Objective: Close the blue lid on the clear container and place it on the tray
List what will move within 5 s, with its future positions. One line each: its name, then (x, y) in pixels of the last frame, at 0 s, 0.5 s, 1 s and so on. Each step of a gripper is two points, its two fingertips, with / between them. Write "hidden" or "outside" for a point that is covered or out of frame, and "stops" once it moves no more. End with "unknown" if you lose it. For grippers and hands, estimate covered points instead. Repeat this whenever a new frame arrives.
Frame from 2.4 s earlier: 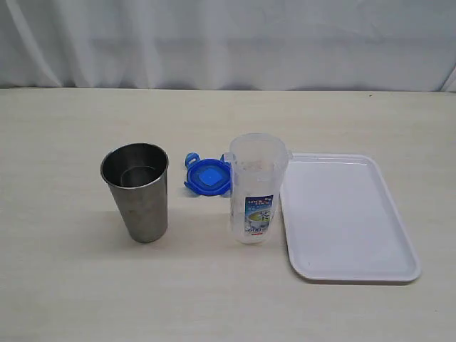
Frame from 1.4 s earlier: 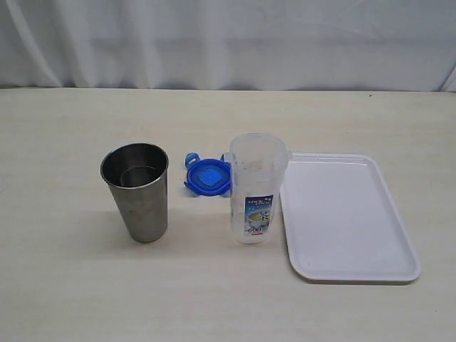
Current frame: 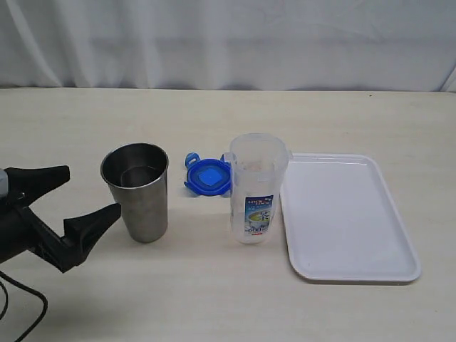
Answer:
stainless steel cup: (138, 190) (139, 188) (139, 186) (140, 185) (140, 185) (140, 185) (138, 182) (140, 177) (145, 142) (166, 117) (198, 100)
robot's left gripper: (67, 173)/(116, 209) (94, 165)/(135, 203) (112, 168)/(147, 206) (129, 155)/(162, 196) (133, 156)/(166, 194) (133, 156)/(167, 194) (139, 161)/(165, 190) (140, 156)/(165, 184) (144, 126)/(170, 150) (156, 78)/(184, 98) (204, 59)/(233, 86)

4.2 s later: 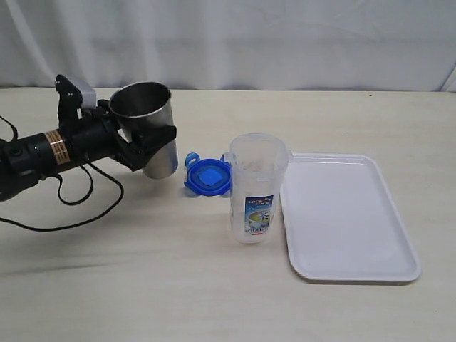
stainless steel cup: (147, 128) (179, 111) (211, 94) (233, 84) (240, 86) (241, 88) (242, 87) (244, 86) (246, 84) (248, 87) (250, 91)
robot's left gripper: (146, 107)/(172, 128) (177, 62)/(206, 85) (220, 62)/(248, 92) (233, 67)/(257, 104) (239, 64)/(259, 107) (242, 69)/(259, 115) (243, 67)/(257, 116) (244, 66)/(257, 116) (249, 63)/(263, 113) (253, 67)/(262, 121) (254, 66)/(261, 122)

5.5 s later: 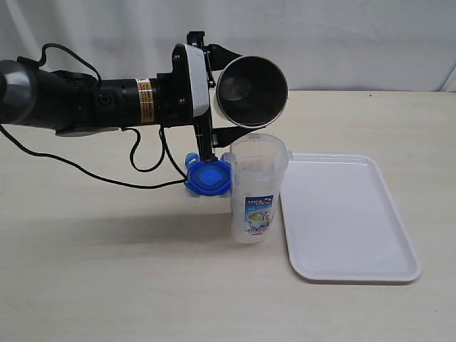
stainless steel cup: (251, 93) (250, 94) (251, 95) (250, 92) (249, 91) (249, 91) (250, 89) (248, 90) (248, 85) (239, 65) (254, 54)
robot's left gripper: (255, 66)/(260, 122) (256, 66)/(259, 122) (256, 65)/(259, 121) (255, 59)/(258, 115) (255, 58)/(257, 115) (255, 58)/(258, 115) (254, 59)/(257, 115) (252, 60)/(253, 115) (255, 55)/(259, 112) (233, 40)/(261, 77) (238, 12)/(271, 25)

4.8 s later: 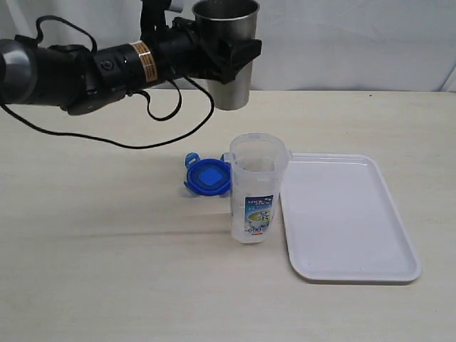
stainless steel cup: (227, 51) (295, 57) (347, 80) (374, 128) (401, 176) (414, 190) (425, 197) (426, 169) (336, 36) (153, 6) (122, 48)
robot's left gripper: (225, 30)/(258, 45) (285, 19)/(321, 38) (365, 58)/(405, 90) (392, 110)/(431, 147) (400, 155)/(434, 200) (395, 149)/(430, 193) (418, 166)/outside (423, 134)/outside (319, 8)/(362, 42) outside (102, 43)/(136, 51)

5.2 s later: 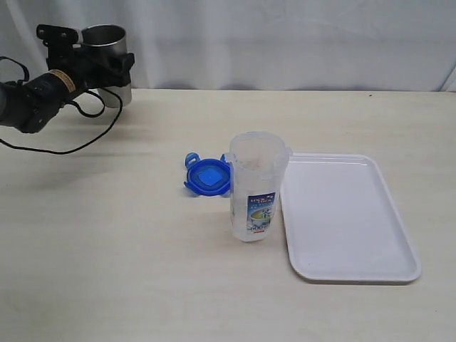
stainless steel cup: (109, 66) (113, 80) (114, 85) stops
robot's left gripper: (97, 50)/(130, 57) (101, 69)/(133, 76) (101, 70)/(133, 76) (101, 71)/(133, 79) (103, 70)/(136, 80) (100, 62)/(141, 74) (81, 85)/(123, 95) (68, 102)/(112, 115) (26, 73)/(82, 91) outside outside/(55, 154)

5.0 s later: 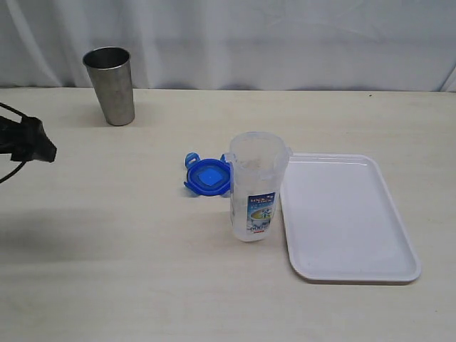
robot's left gripper: outside/(55, 154) (59, 102)/(117, 123) (115, 118)/(140, 126) (150, 136)/(170, 139) (170, 144)/(188, 149) (182, 153)/(199, 158) (183, 155)/(200, 160) (183, 156)/(200, 160) (185, 153)/(197, 156) (189, 156)/(195, 158) (193, 142)/(194, 142)

